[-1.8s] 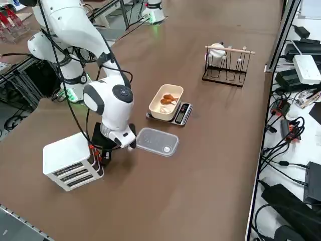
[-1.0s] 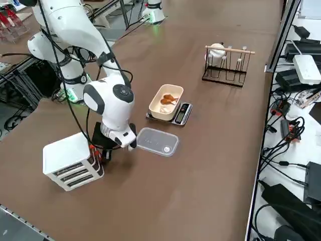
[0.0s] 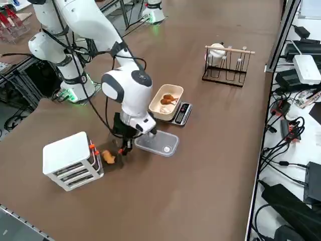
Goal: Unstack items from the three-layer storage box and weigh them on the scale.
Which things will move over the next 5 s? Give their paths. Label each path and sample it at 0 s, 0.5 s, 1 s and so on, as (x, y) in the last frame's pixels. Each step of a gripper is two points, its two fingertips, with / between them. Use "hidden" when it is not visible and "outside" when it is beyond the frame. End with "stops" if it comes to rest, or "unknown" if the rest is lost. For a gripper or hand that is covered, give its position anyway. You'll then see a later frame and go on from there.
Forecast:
dark translucent drawer with orange handle: (106, 157) (111, 154) stops
orange-brown toy fried chicken piece: (108, 157) (113, 154) (114, 154) (115, 154) (115, 154) (115, 154) (116, 154) (116, 154) (117, 154) (119, 151) (126, 139)
gripper: (124, 153)/(123, 152) (130, 149)/(130, 147) (134, 149)/(134, 143) (126, 142)/(128, 125) (103, 154)/(111, 137) (105, 157)/(112, 141) (107, 160)/(115, 144) (110, 161)/(118, 146) (110, 163)/(118, 148) (114, 159)/(117, 151) (117, 147)/(120, 140)

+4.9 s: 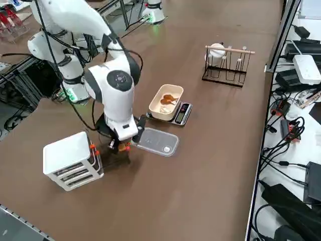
dark translucent drawer with orange handle: (113, 154) (113, 154) (113, 154) (113, 154) (113, 154) (113, 154) (113, 154) (113, 154) (105, 157) (97, 160) (89, 164)
orange-brown toy fried chicken piece: (121, 146) (141, 118) (158, 102) (167, 100) (165, 104) stops
gripper: (115, 152)/(118, 144) (132, 125)/(134, 118) (157, 101)/(160, 94) (162, 101)/(169, 90) (150, 110)/(155, 101) (135, 126)/(135, 126) (131, 140)/(131, 139) (127, 143)/(127, 143) (122, 148)/(122, 148) (108, 153)/(108, 153) (102, 155)/(102, 154)

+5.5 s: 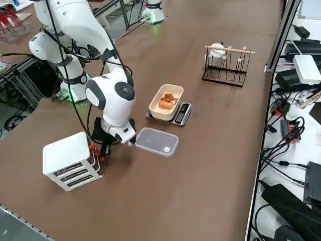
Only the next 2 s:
gripper: (102, 155)/(102, 154) (110, 148)/(110, 147) (141, 124)/(144, 117) (147, 101)/(160, 87) (160, 59)/(172, 47)

